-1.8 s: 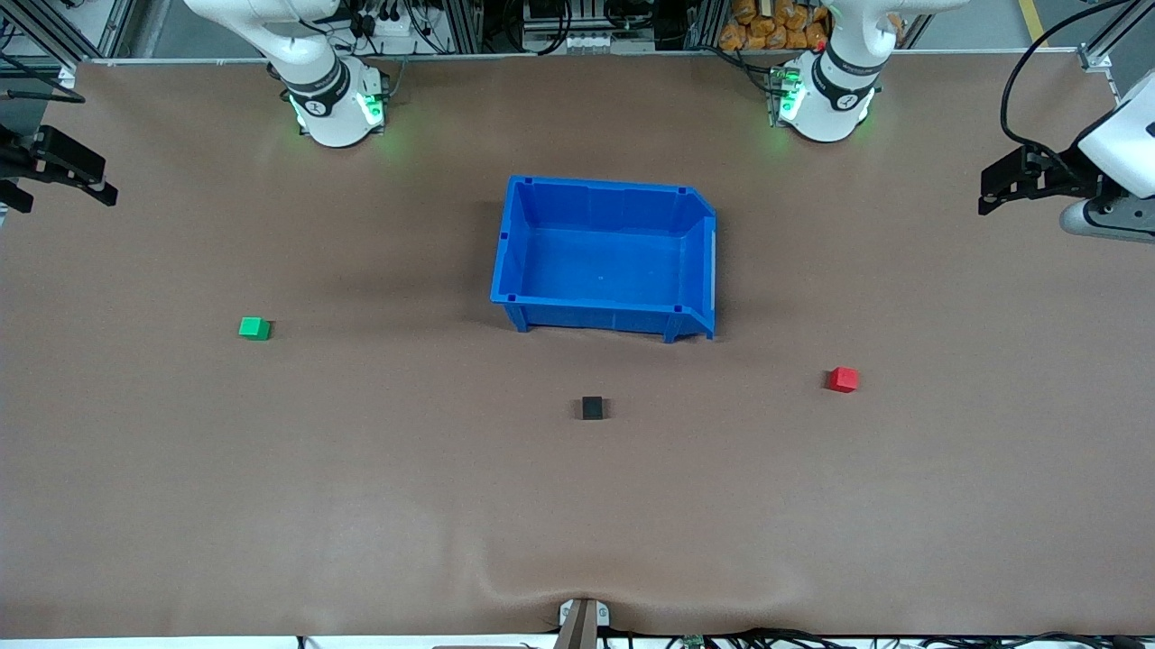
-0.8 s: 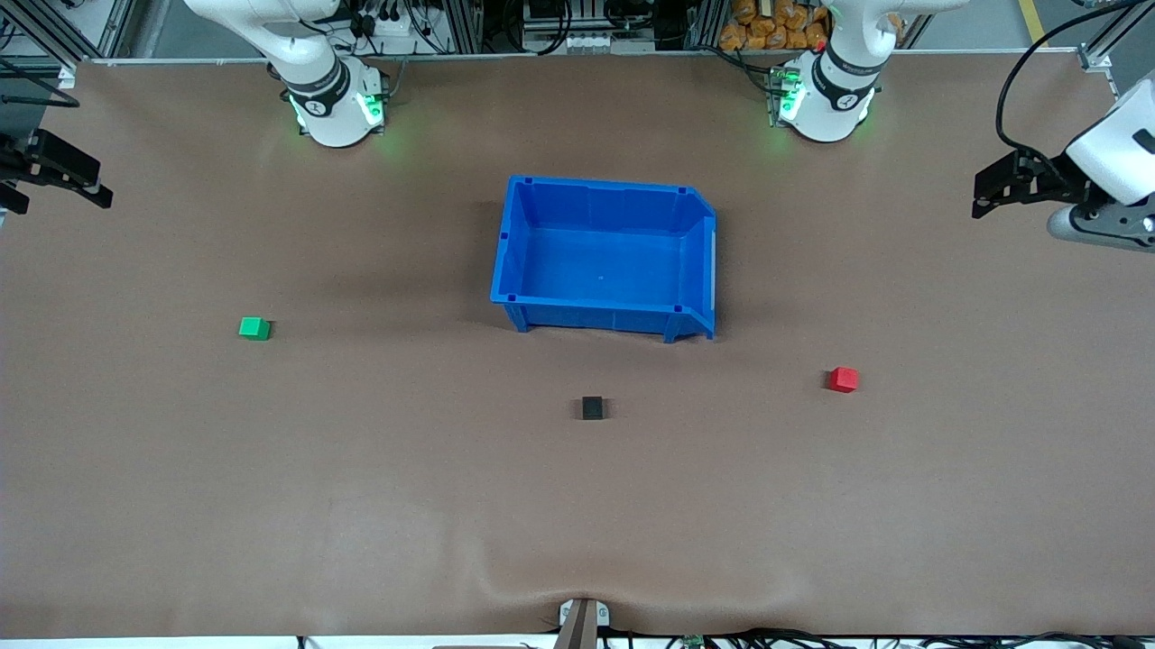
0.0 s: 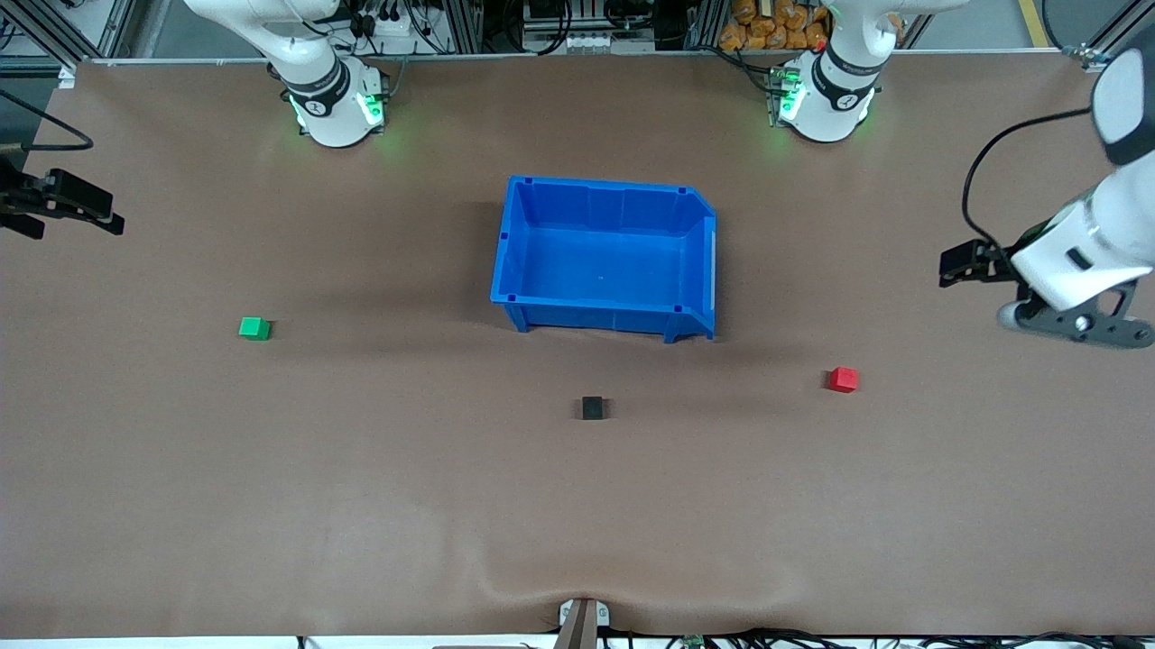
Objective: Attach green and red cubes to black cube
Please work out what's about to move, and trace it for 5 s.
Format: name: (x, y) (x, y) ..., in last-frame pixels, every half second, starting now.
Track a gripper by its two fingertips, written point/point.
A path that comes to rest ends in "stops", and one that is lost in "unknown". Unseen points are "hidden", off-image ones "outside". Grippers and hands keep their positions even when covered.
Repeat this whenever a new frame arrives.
red cube: (843, 379) (843, 379) (843, 379) (843, 379) (843, 379) (843, 379) (841, 384) (830, 401) (801, 419) (737, 426) (673, 427)
robot's left gripper: (946, 289)/(1019, 301) (897, 343)/(959, 355) (858, 380)/(912, 390) (839, 384)/(890, 394) (823, 377)/(870, 387) (819, 377)/(867, 389) (831, 384)/(850, 389) (829, 408)/(849, 408) (797, 427)/(815, 419) (741, 435)/(753, 418) (676, 435)/(679, 415)
robot's right gripper: (47, 232)/(120, 228) (69, 252)/(138, 248) (96, 276)/(160, 272) (97, 289)/(157, 290) (120, 305)/(176, 307) (138, 309)/(190, 313) (160, 320)/(209, 324) (180, 328)/(227, 332) (200, 331)/(245, 335) (225, 329)/(266, 333) (239, 328)/(265, 330)

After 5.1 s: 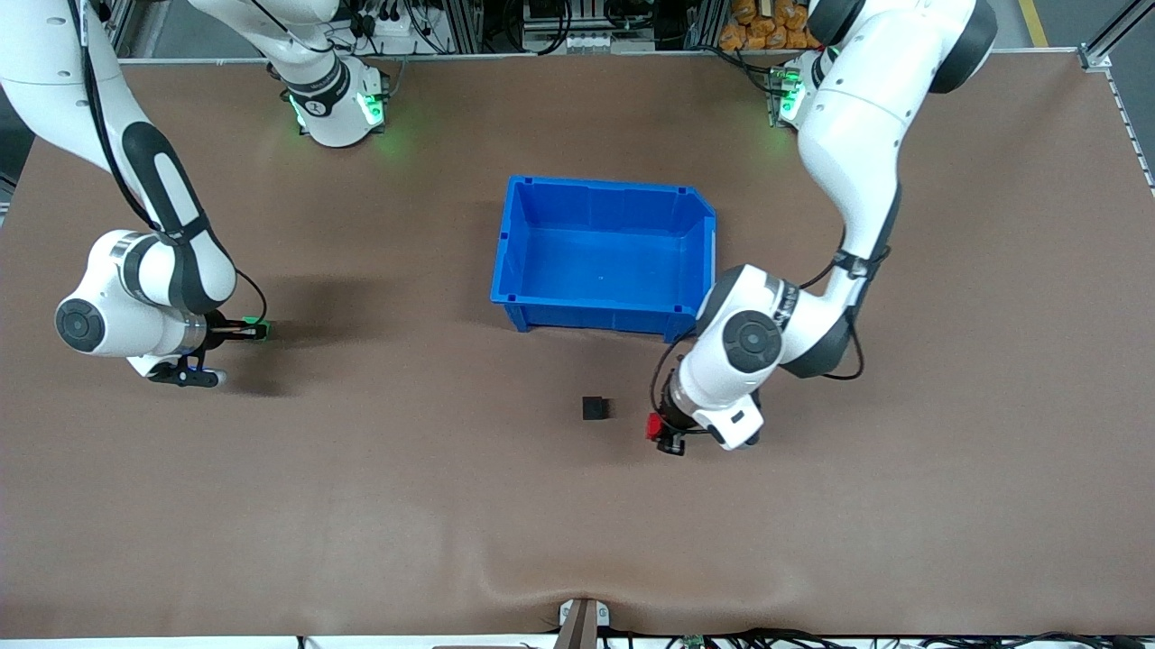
green cube: (254, 328) (252, 331) (249, 335) (261, 344) (274, 355) (290, 365) (323, 369) (356, 374) (394, 383) (433, 403) (474, 414)
red cube: (657, 427) (644, 419) (632, 411) (624, 408) (617, 407) stops
robot's left gripper: (661, 435)/(663, 414) (631, 426)/(631, 406) (631, 416)/(631, 396) (622, 404)/(622, 385) (612, 407)/(612, 387) (609, 413)/(609, 394) (607, 422)/(609, 390) (622, 447)/(630, 399) (718, 483)/(735, 431) (799, 462)/(827, 411) (816, 405)/(863, 370)
robot's right gripper: (243, 328)/(263, 330) (246, 330)/(264, 333) (242, 335)/(261, 339) (255, 340)/(273, 348) (265, 352)/(281, 362) (282, 358)/(297, 371) (302, 361)/(315, 377) (357, 365)/(365, 386) (393, 373)/(397, 395) (433, 392)/(434, 415) (478, 402)/(475, 424)

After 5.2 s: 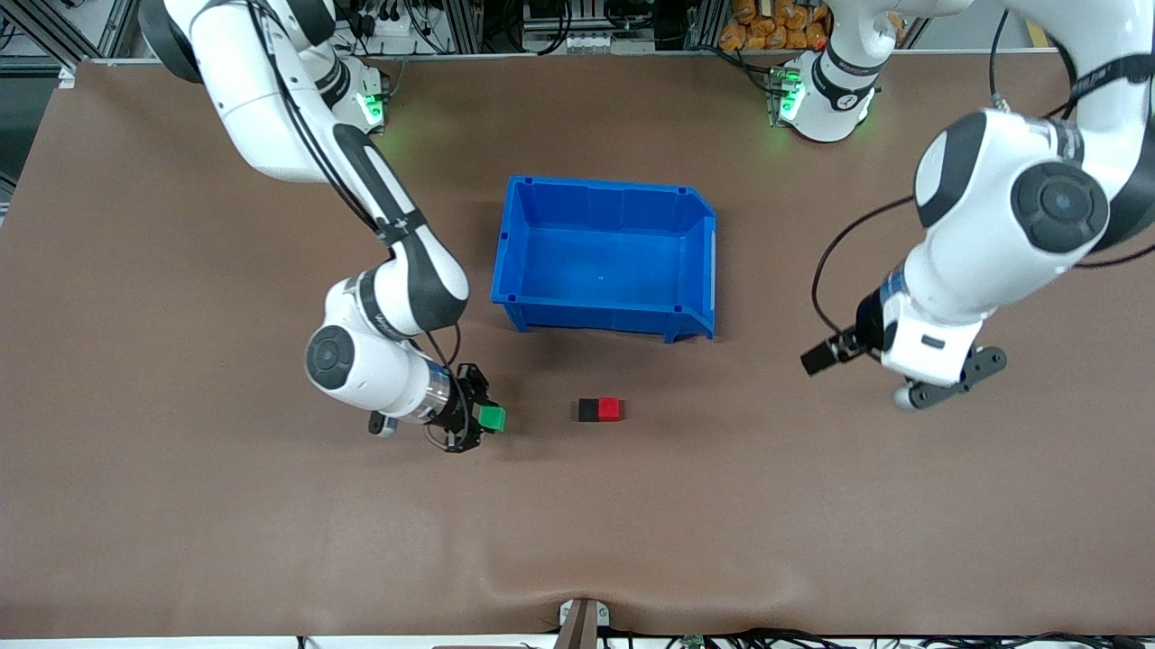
green cube: (491, 418) (528, 420) (546, 412) (564, 404) stops
robot's left gripper: (815, 369)/(869, 344) (858, 320)/(924, 314) (891, 272)/(964, 276) (911, 229)/(989, 235) (924, 224)/(1002, 227) (951, 228)/(1029, 232) (947, 238)/(1025, 242) (951, 237)/(1028, 242) (957, 218)/(1036, 222) stops
robot's right gripper: (495, 409)/(491, 431) (531, 412)/(527, 433) (554, 404)/(550, 425) (568, 394)/(564, 414) (570, 399)/(566, 419) (568, 392)/(560, 434) (555, 403)/(544, 451) (520, 407)/(506, 459) (475, 425)/(463, 479) (437, 421)/(429, 478) (348, 392)/(358, 450)

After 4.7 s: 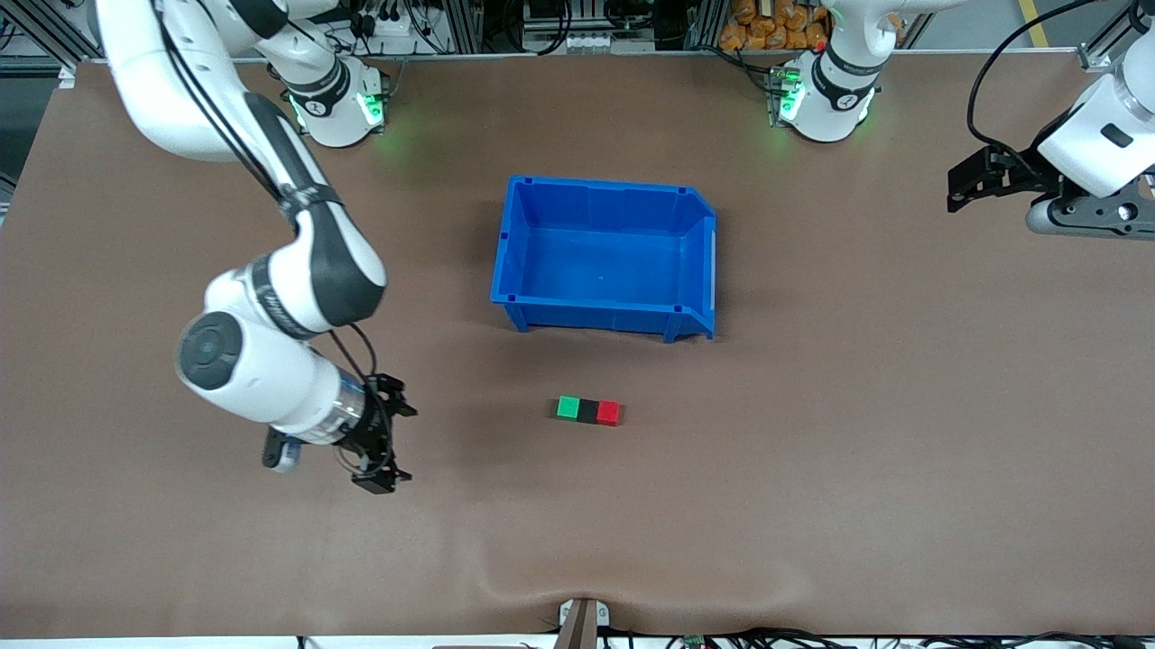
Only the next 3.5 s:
robot's right gripper: (412, 417)/(407, 476) (301, 382)/(319, 438) (217, 358)/(259, 399) (109, 319)/(172, 338) (24, 263)/(98, 268) (12, 217)/(89, 216) outside/(79, 199) outside/(71, 197)

